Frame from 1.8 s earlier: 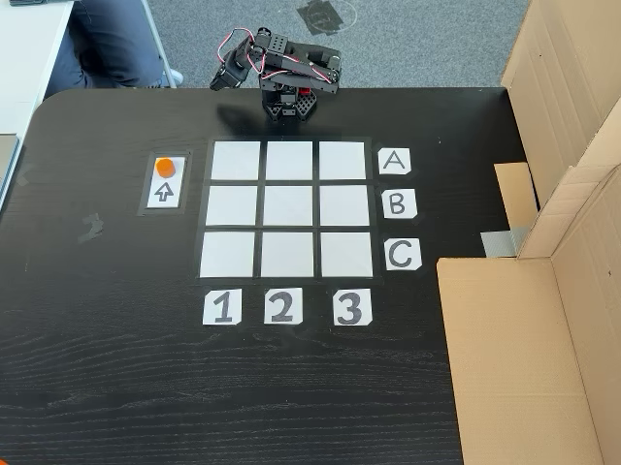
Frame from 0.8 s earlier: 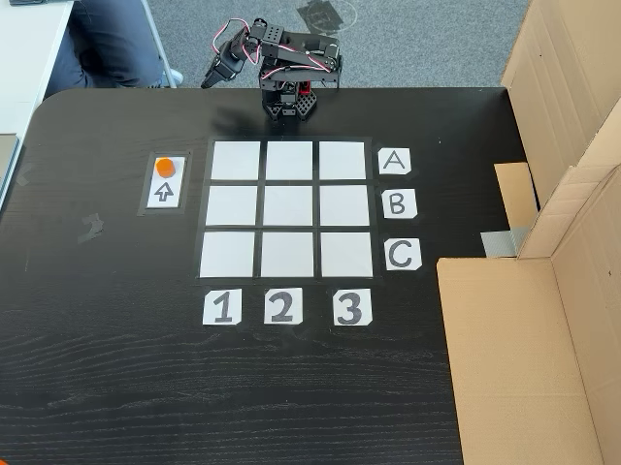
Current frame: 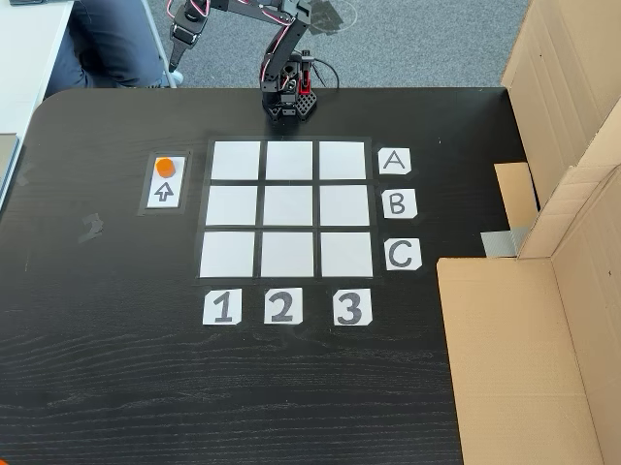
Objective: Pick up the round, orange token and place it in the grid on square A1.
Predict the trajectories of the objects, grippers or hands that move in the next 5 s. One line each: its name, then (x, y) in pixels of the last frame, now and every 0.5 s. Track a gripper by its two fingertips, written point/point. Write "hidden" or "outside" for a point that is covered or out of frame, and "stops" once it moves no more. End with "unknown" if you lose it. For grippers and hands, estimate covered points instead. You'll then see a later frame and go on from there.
round orange token: (165, 168) (165, 168) (165, 168) (165, 168) (165, 168) (165, 168) (165, 168) (165, 168) (165, 168) (159, 162) (150, 153)
gripper: (179, 56)/(171, 72) (163, 87)/(157, 106) (167, 122)/(165, 145) (174, 142)/(175, 167) (170, 149)/(170, 174) (164, 153)/(164, 177) (163, 156)/(164, 179) (166, 160)/(167, 182) (165, 162)/(166, 180) (165, 164)/(166, 176) (164, 165)/(164, 175)

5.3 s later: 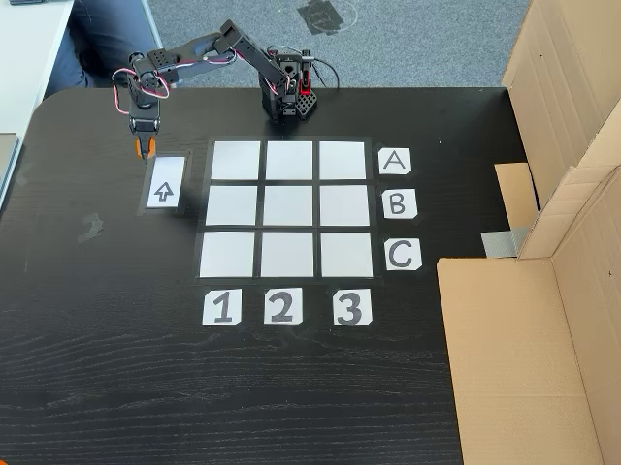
round orange token: (145, 147) (166, 117) (213, 113) (222, 129) (231, 145) (234, 152) stops
gripper: (145, 145)/(145, 155) (166, 104)/(166, 113) (213, 113)/(216, 122) (226, 134)/(231, 143) (232, 148)/(238, 157) (231, 152)/(238, 161) (230, 153)/(237, 162) (227, 155)/(239, 170) (200, 152)/(211, 170) (179, 104)/(184, 118) (198, 79)/(197, 84)

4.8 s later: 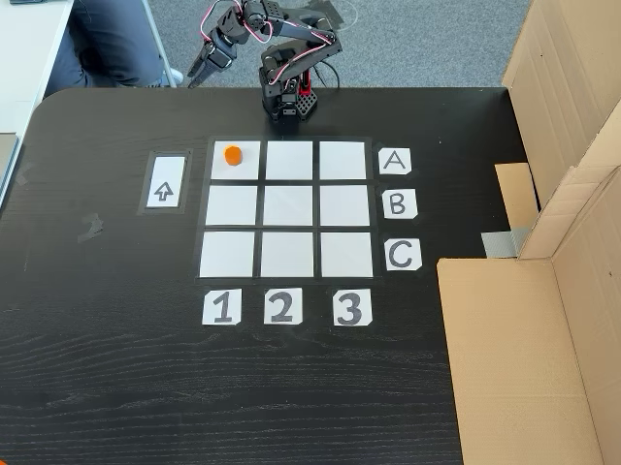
gripper: (190, 78)/(189, 87) (209, 86)/(207, 89) stops

